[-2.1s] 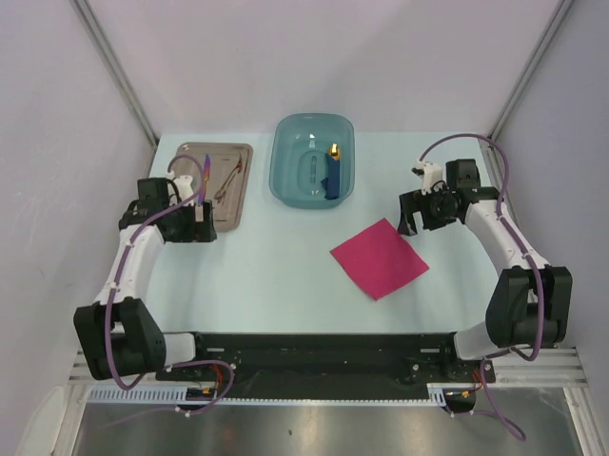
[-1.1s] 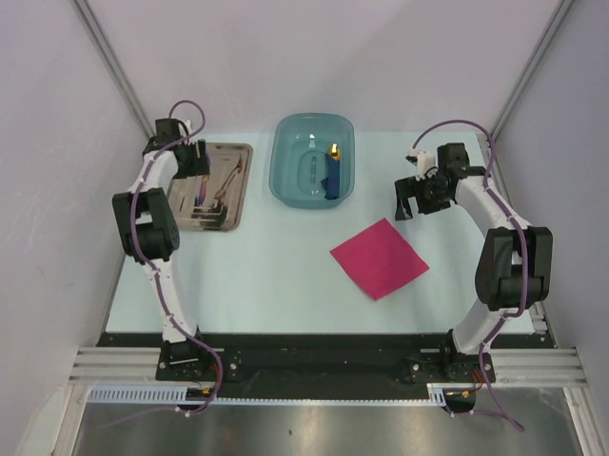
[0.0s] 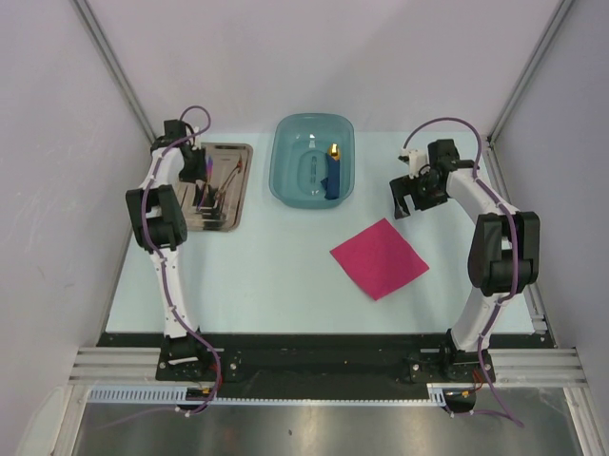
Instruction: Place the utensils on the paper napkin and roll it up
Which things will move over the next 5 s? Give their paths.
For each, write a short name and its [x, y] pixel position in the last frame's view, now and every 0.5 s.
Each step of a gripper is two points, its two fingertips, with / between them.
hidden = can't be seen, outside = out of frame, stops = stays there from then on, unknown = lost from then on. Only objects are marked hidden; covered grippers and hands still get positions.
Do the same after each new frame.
iridescent knife: [205, 181] [205, 181] [205, 181] [205, 183] [204, 188] [203, 200] [204, 211] [205, 204] [211, 170] [303, 206] [375, 235]
robot's left gripper: [197, 183]/[207, 182] [202, 183]/[211, 182] [202, 186]/[207, 186] [203, 186]/[204, 186] [205, 192]/[205, 192] [205, 212]/[205, 212] [203, 215]/[206, 215] [204, 216]/[205, 215] [206, 178]/[206, 178] [297, 208]/[297, 208] [378, 239]/[378, 239]
robot's right gripper: [397, 217]/[422, 208] [397, 216]/[422, 208] [399, 216]/[424, 208] [403, 214]/[428, 205] [401, 214]/[426, 206] [401, 219]/[425, 211] [401, 219]/[426, 211] [402, 218]/[426, 211] [419, 215]/[446, 210] [433, 237]/[464, 232] [432, 243]/[462, 243]

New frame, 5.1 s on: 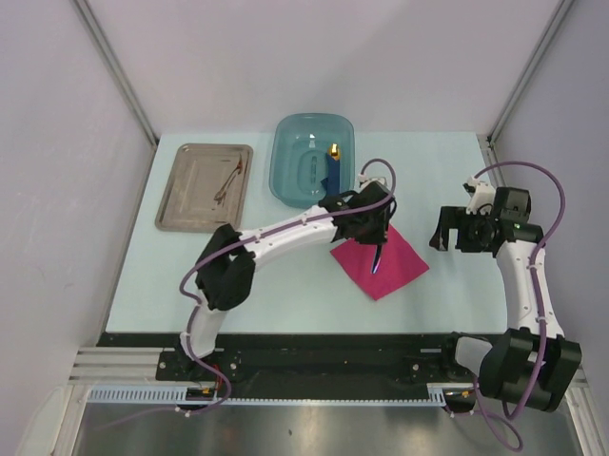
robot's left gripper: [383, 242]/[383, 242] [391, 251]/[391, 251] [391, 248]/[391, 248] [392, 249]/[392, 249] [389, 249]/[393, 249] [387, 246]/[394, 246] [353, 184]/[362, 184] [276, 189]/[284, 188] [265, 191]/[273, 190] [260, 190]/[268, 189] [254, 189]/[262, 188]
robot's right gripper: [431, 243]/[461, 243] [431, 239]/[459, 242] [433, 236]/[461, 242] [432, 236]/[459, 242] [432, 237]/[459, 243] [431, 237]/[458, 243] [417, 240]/[420, 240] [401, 251]/[402, 251] [398, 247]/[401, 247] [394, 247]/[401, 247] [393, 246]/[401, 245]

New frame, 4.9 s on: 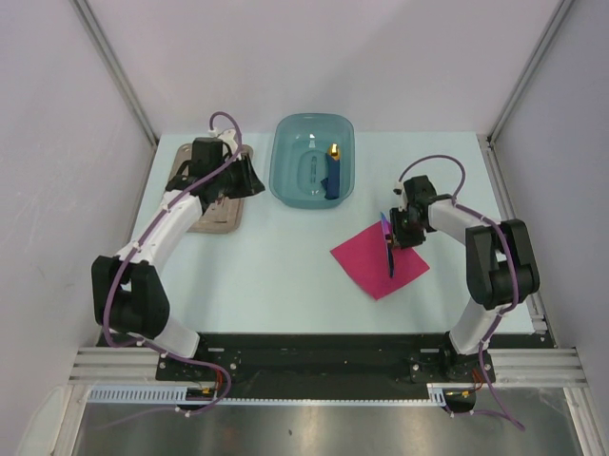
metal fork: [229, 178] [229, 178] [229, 178] [229, 178] [229, 178] [229, 178] [226, 172] [222, 128] [233, 106] [274, 132] [290, 143]
robot's left gripper: [254, 189]/[262, 188] [254, 190]/[262, 188] [254, 195]/[262, 193] [254, 196]/[262, 194] [240, 181]/[249, 179] [220, 166]/[229, 167] [217, 184]/[223, 186] [218, 177]/[218, 177] [238, 118]/[238, 118] [283, 160]/[283, 160] [292, 171]/[292, 171]
robot's right gripper: [393, 247]/[401, 247] [396, 239]/[400, 239] [397, 265]/[398, 265] [394, 267]/[397, 267] [388, 249]/[396, 248] [396, 231]/[416, 231] [400, 218]/[422, 218] [390, 189]/[407, 188] [349, 131]/[360, 126] [298, 139]/[302, 126] [298, 149]/[299, 134]

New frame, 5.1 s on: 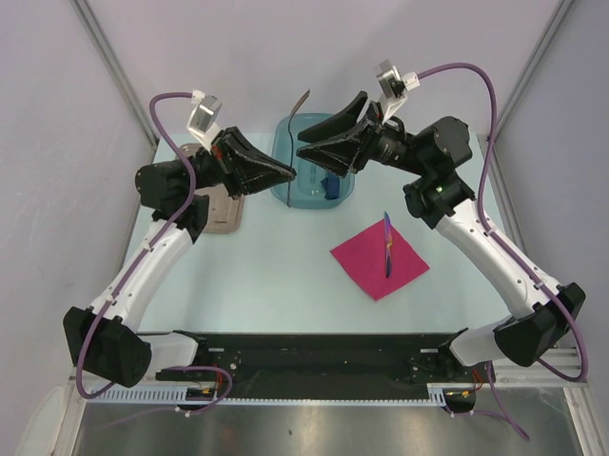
metal fork: [292, 144] [297, 148] [301, 148] [341, 176] [377, 219] [380, 237] [381, 239] stops
robot's left gripper: [294, 172]/[294, 172] [298, 175]/[298, 175] [303, 170]/[300, 179] [236, 135]/[257, 140] [189, 151]/[223, 150] [203, 169]/[234, 167] [207, 169]/[238, 168] stops
robot's right gripper: [297, 150]/[298, 134] [295, 151]/[295, 139] [294, 145]/[294, 145] [346, 156]/[346, 156] [384, 221]/[384, 221] [380, 230]/[380, 230] [382, 234]/[382, 234] stops

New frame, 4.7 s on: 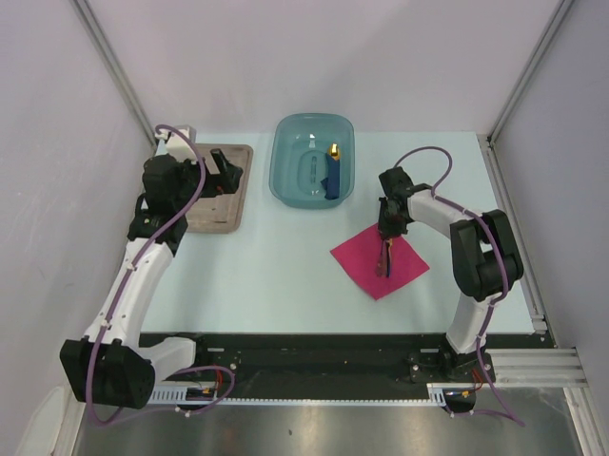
robot's left gripper: [210, 171]/[240, 169] [221, 172]/[249, 175] [318, 230]/[325, 260] [367, 281]/[362, 301] [378, 283]/[372, 300] [387, 282]/[386, 284] [392, 262]/[392, 262] [389, 258]/[389, 258] [375, 241]/[377, 254] [320, 241]/[332, 244] [322, 243]/[335, 244]
robot's right gripper: [383, 236]/[386, 237] [378, 231]/[385, 233] [387, 218]/[396, 220] [407, 242]/[414, 243] [412, 253]/[416, 255] [412, 255]/[415, 257] [409, 258]/[413, 259] [401, 263]/[404, 265] [395, 266]/[399, 268] stops

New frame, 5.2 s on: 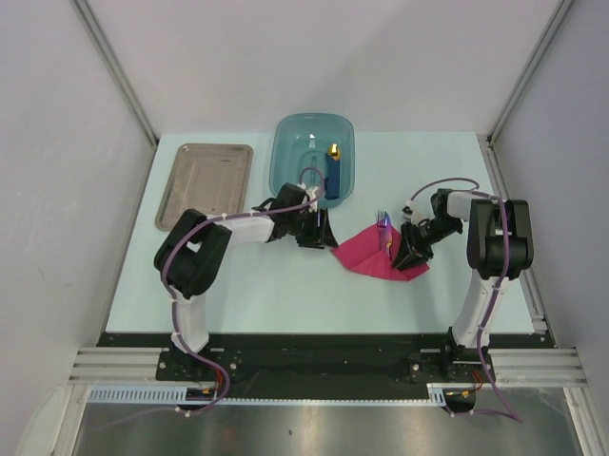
iridescent knife: [388, 243] [388, 243] [388, 243] [378, 242] [350, 244] [334, 247] [327, 248] stops
metal fork: [382, 242] [382, 242] [381, 242] [370, 242] [342, 244] [326, 247] [319, 248] stops
pink paper napkin: [380, 254] [380, 254] [379, 254] [370, 254] [345, 258] [329, 262] [322, 263] stops
robot's left gripper: [325, 246]/[337, 246] [332, 250]/[340, 248] [336, 249]/[336, 249] [324, 250]/[324, 250] [296, 258]/[296, 258] [280, 263]/[280, 263] [272, 263]/[277, 261] [298, 259]/[306, 279] [319, 291]/[317, 308] [327, 273]/[327, 273] [325, 267]/[325, 267]
robot's right gripper: [393, 267]/[398, 269] [394, 267]/[398, 269] [393, 266]/[397, 268] [386, 257]/[393, 261] [385, 253]/[392, 257] [375, 256]/[382, 259] [370, 257]/[377, 260] [361, 250]/[365, 251] [356, 263]/[359, 264] [355, 263]/[358, 265] [342, 269]/[345, 270]

